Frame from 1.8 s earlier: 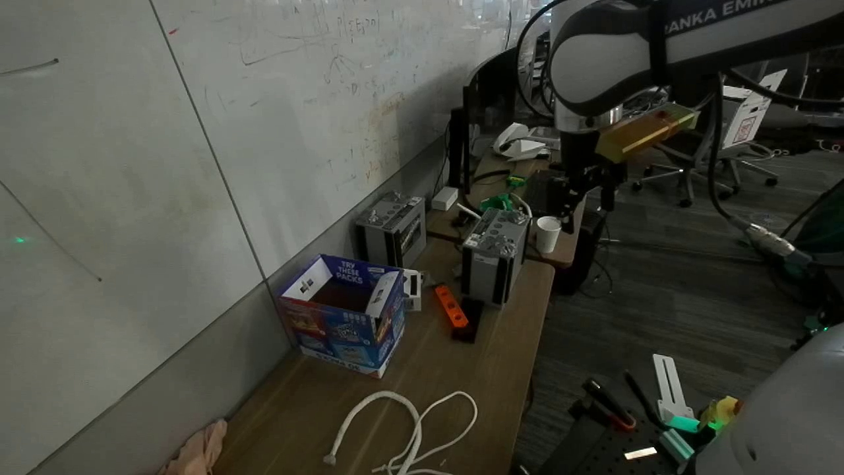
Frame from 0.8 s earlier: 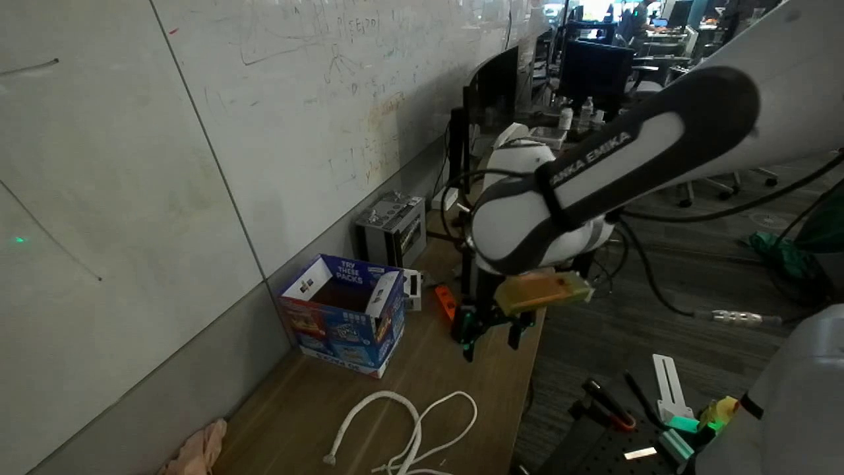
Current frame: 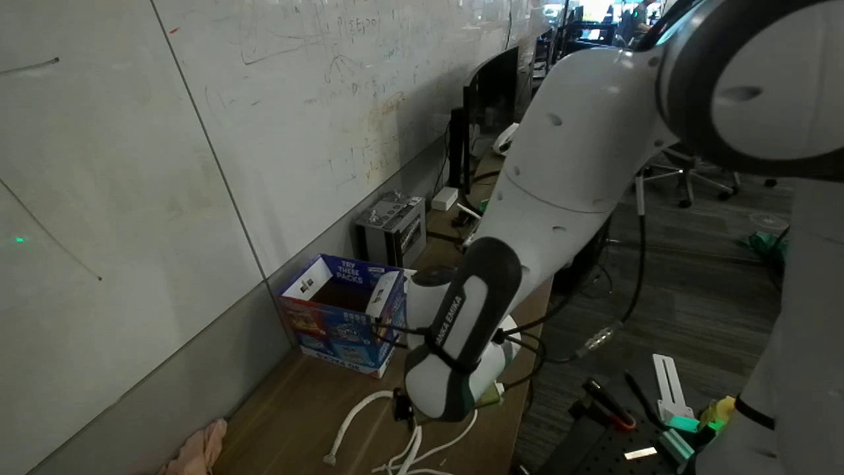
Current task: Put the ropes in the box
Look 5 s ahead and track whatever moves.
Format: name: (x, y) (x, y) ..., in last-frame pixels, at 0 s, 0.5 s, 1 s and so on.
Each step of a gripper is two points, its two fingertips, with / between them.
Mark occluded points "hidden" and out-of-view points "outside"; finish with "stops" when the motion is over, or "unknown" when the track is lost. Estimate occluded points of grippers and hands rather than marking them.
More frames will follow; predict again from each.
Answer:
thick white rope: (378, 427) (378, 427) (378, 427) (378, 427) (378, 427) (377, 427) (376, 424) (379, 406) (364, 342) (350, 277) (332, 207)
thin white rope: (434, 445) (434, 445) (434, 445) (434, 445) (434, 445) (433, 445) (431, 444) (428, 434) (403, 385) (377, 336) (350, 282)
gripper: (453, 412)/(412, 425) (436, 430)/(395, 442) (434, 442)/(394, 453) (431, 438)/(391, 446) (432, 433)/(393, 441) (428, 433)/(396, 439) (416, 433)/(405, 435) (417, 401)/(412, 402) (396, 334)/(392, 335) (373, 254)/(367, 253) (343, 140)/(337, 136)

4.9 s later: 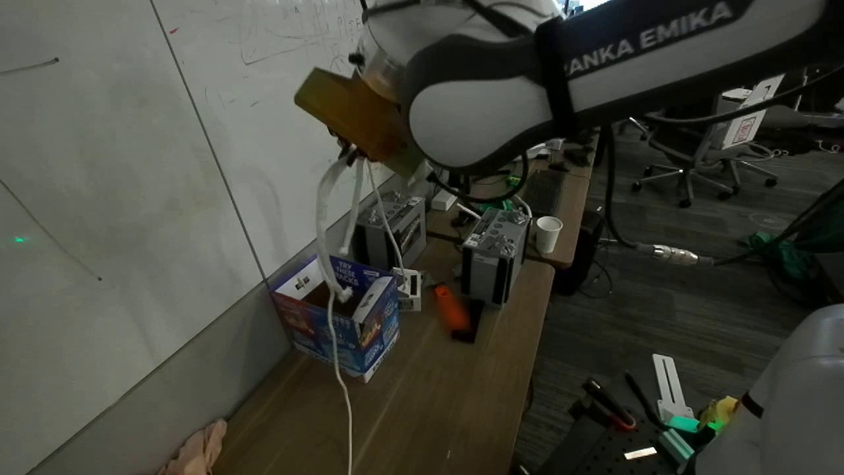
thick white rope: (338, 222) (319, 155) (318, 154) (301, 173) (274, 191) (254, 189) (258, 201) (272, 220) (309, 233) (330, 248) (334, 267)
thin white rope: (355, 294) (334, 237) (335, 231) (326, 243) (307, 254) (286, 254) (286, 260) (297, 271) (313, 283) (316, 294) (315, 314)
gripper: (349, 157)/(343, 153) (319, 54)/(311, 47) (320, 74)/(314, 68) (301, 110)/(295, 106) (270, 121)/(263, 117) (245, 119)/(237, 114) (256, 106)/(249, 101) (266, 149)/(259, 145) (308, 166)/(302, 164) (326, 183)/(321, 181) (331, 216)/(325, 215)

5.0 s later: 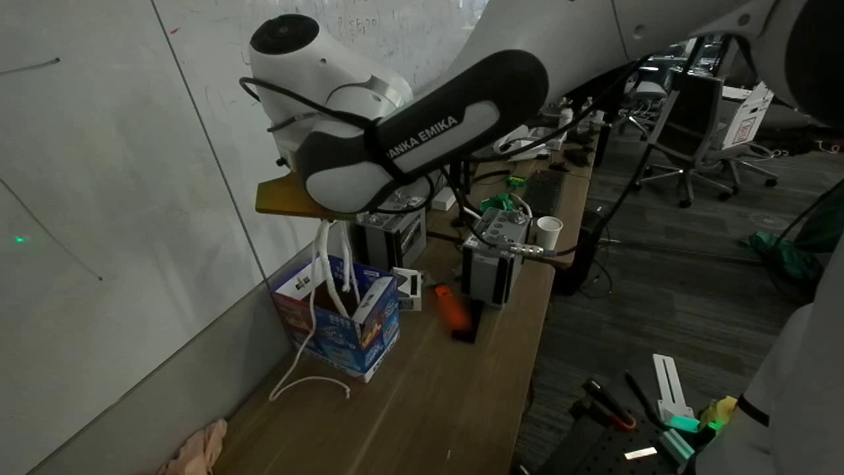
thick white rope: (334, 267) (346, 279) (350, 287) (343, 307) (343, 307) (343, 307) (343, 307) hidden hidden hidden hidden
thin white rope: (315, 314) (325, 329) (327, 339) (324, 363) stops
gripper: (331, 216)/(325, 215) (345, 235)/(340, 235) (356, 244)/(345, 245) (374, 244)/(340, 251) (387, 293)/(342, 301) (366, 346)/(318, 350) (345, 329)/(304, 320) (338, 339)/(298, 332) (330, 369)/(288, 365) (334, 378)/(296, 371) (335, 396)/(300, 388)

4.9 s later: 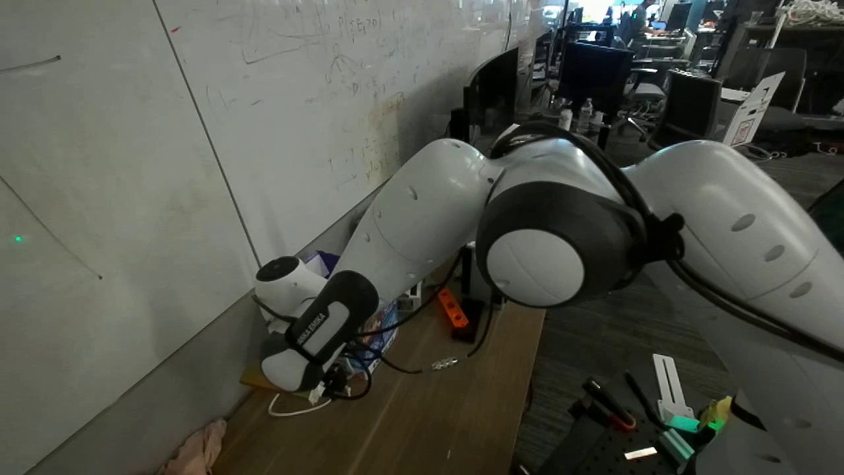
thin white rope: (324, 363) (324, 363) (324, 363) (324, 363) (324, 363) (320, 363) (321, 361) (323, 347) (318, 303) (325, 240) (350, 213)
gripper: (335, 393)/(300, 385) (335, 405)/(300, 397) (339, 400)/(307, 390) (342, 400)/(311, 390) (339, 400)/(313, 391) (329, 395)/(320, 392) (327, 387)/(325, 387) (305, 336)/(302, 336) (289, 252)/(286, 251) (305, 149)/(303, 148) (340, 110)/(337, 109)

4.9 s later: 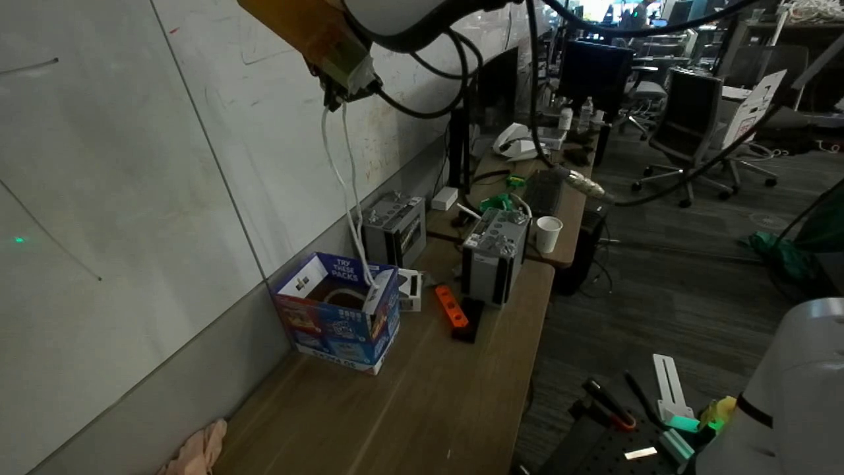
thin white rope: (348, 206) (355, 229) (353, 227) (354, 223) (355, 219) (354, 223) (350, 252) (344, 284) (340, 302) stops
gripper: (334, 104)/(331, 102) (343, 144)/(341, 143) (343, 137)/(341, 136) (351, 91)/(349, 89) (343, 112)/(341, 111) (340, 125)/(338, 124) (332, 153)/(327, 150) (337, 170)/(304, 157) (380, 184)/(329, 177) (385, 241)/(335, 248) (363, 321)/(321, 346)

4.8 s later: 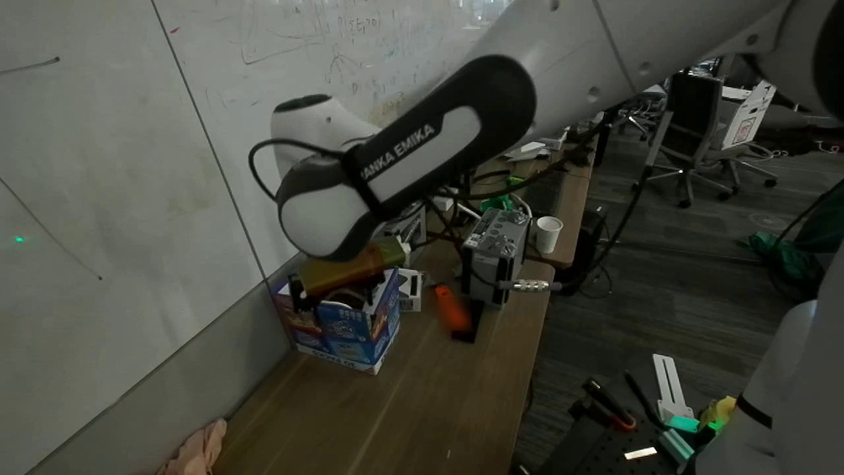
gripper: (368, 300)/(321, 319) (359, 316)/(323, 343) (355, 295)/(324, 323) (353, 286)/(325, 314) (354, 278)/(326, 306) (353, 271)/(326, 299) (353, 274)/(326, 301) (346, 277)/(310, 302) (397, 232)/(357, 257) (475, 212)/(441, 235) (570, 224)/(539, 246)

